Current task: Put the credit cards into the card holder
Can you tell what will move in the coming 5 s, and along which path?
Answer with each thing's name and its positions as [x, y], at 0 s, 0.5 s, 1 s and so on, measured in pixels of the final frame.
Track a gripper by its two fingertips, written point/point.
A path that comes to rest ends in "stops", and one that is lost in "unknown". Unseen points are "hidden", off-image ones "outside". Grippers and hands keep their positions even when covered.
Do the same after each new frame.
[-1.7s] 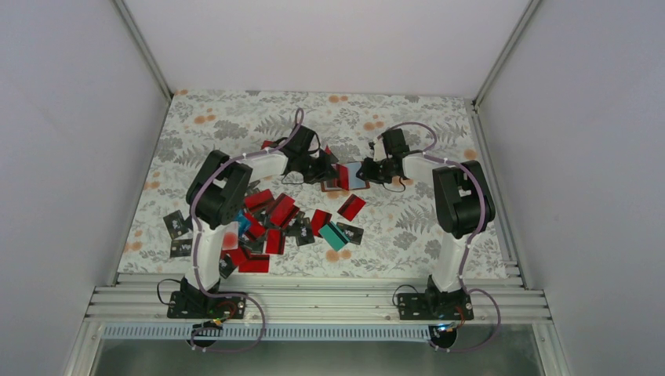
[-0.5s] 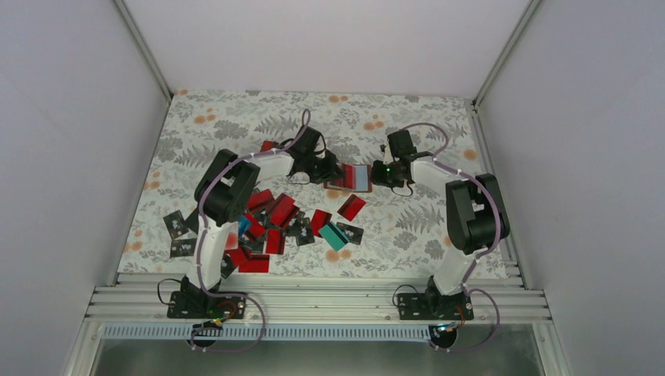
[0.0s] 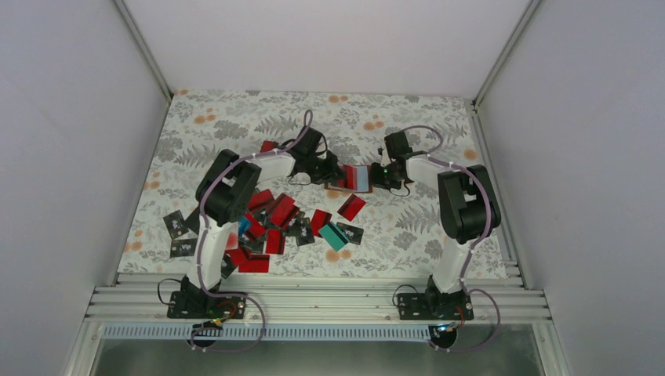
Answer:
robot's left gripper: [345, 178]/[345, 177] [347, 178]/[348, 178] [353, 177]/[353, 177] [352, 176]/[355, 175] [343, 180]/[357, 178] [314, 166]/[330, 167] [307, 168]/[318, 173] [308, 166]/[321, 173] [319, 165]/[326, 170] [316, 163]/[320, 165] [310, 165]/[312, 165]

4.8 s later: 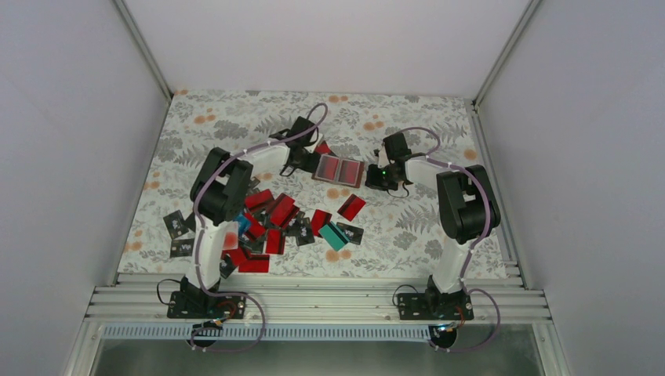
brown card holder: [339, 170] [339, 177] [340, 184] [338, 187] [335, 189] [333, 191] [332, 193] stops
red credit card: [350, 172] [351, 179] [351, 186] hidden hidden hidden hidden hidden hidden hidden hidden
robot's left gripper: [310, 163]/[312, 164] [308, 177]/[309, 177] [314, 181]/[315, 181] [315, 182]/[316, 182] [314, 181]/[316, 182] [317, 182]/[318, 183] [318, 188]/[319, 188] [310, 188]/[316, 189] [310, 186]/[318, 187] [305, 187]/[312, 188] [288, 184]/[295, 185]
robot's right gripper: [366, 183]/[368, 184] [369, 178]/[376, 182] [359, 178]/[368, 185] [355, 179]/[363, 186] [350, 177]/[357, 183] [330, 173]/[338, 179] [323, 182]/[330, 188] stops

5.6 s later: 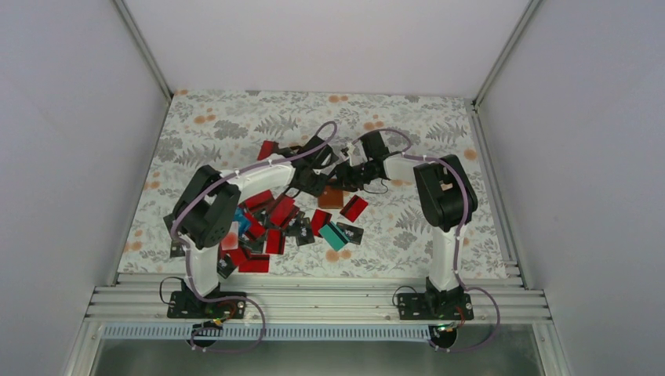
robot's left gripper: [309, 184]/[319, 188] [310, 183]/[315, 185] [312, 181]/[315, 182] [314, 186]/[317, 187] [315, 186]/[317, 187] [315, 189]/[317, 190] [313, 197]/[313, 197] [302, 189]/[308, 190] [310, 198]/[317, 199] [315, 206]/[321, 207] [319, 198]/[325, 199]
robot's right gripper: [325, 183]/[332, 186] [325, 182]/[333, 186] [325, 182]/[333, 186] [325, 182]/[333, 186] [325, 182]/[333, 186] [325, 182]/[333, 186] [324, 183]/[332, 186] [314, 188]/[322, 187] [316, 191]/[325, 192] [326, 191]/[336, 194] [330, 195]/[340, 197]

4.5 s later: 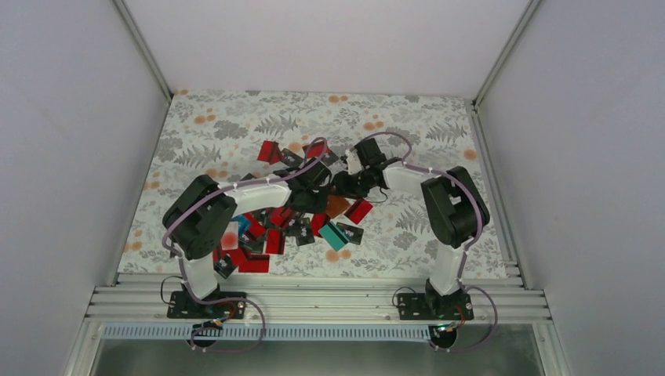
robot's left gripper: [316, 206]/[322, 207] [320, 197]/[325, 198] [327, 179]/[332, 181] [319, 192]/[325, 194] [316, 228]/[321, 229] [312, 218]/[317, 219] [308, 208]/[313, 210] [321, 190]/[329, 193] [325, 192]/[333, 196] stops
robot's right gripper: [327, 191]/[337, 193] [331, 196]/[340, 197] [328, 205]/[337, 207] [336, 197]/[345, 199] [333, 192]/[341, 194] [334, 195]/[343, 197] [336, 197]/[345, 199] [341, 201]/[349, 203] [356, 197]/[364, 200] stops

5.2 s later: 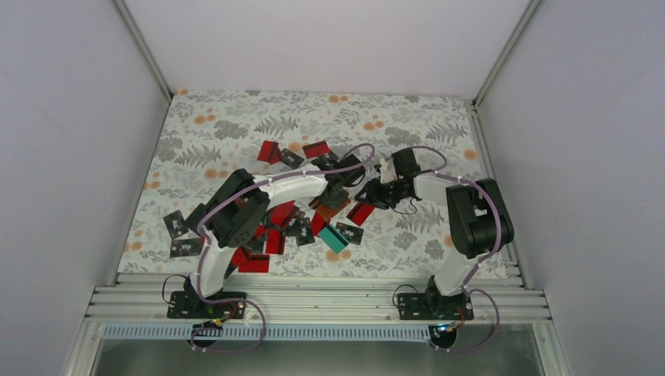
robot's left gripper: [327, 197]/[327, 198] [328, 198]/[328, 198] [328, 199]/[328, 200] [328, 197]/[328, 197] [318, 194]/[319, 194] [314, 203]/[316, 203] [316, 202]/[317, 202] [316, 202]/[317, 202] [315, 199]/[316, 200] [320, 194]/[321, 194] [324, 204]/[326, 204]
robot's right gripper: [356, 198]/[364, 201] [347, 197]/[354, 200] [338, 196]/[339, 196] [335, 198]/[336, 198] [334, 197]/[336, 198] [330, 193]/[334, 195] stops

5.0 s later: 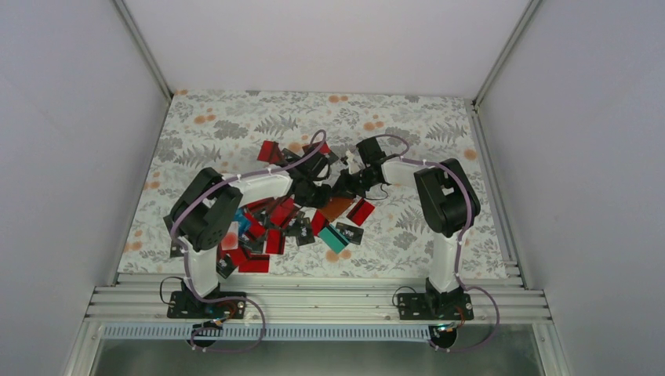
robot's left gripper: [325, 204]/[326, 204] [324, 204]/[325, 204] [324, 204]/[325, 204] [324, 204]/[325, 204] [324, 204]/[326, 204] [325, 204]/[326, 204] [324, 202]/[325, 202] [331, 190]/[332, 190] [329, 196]/[330, 196] stops

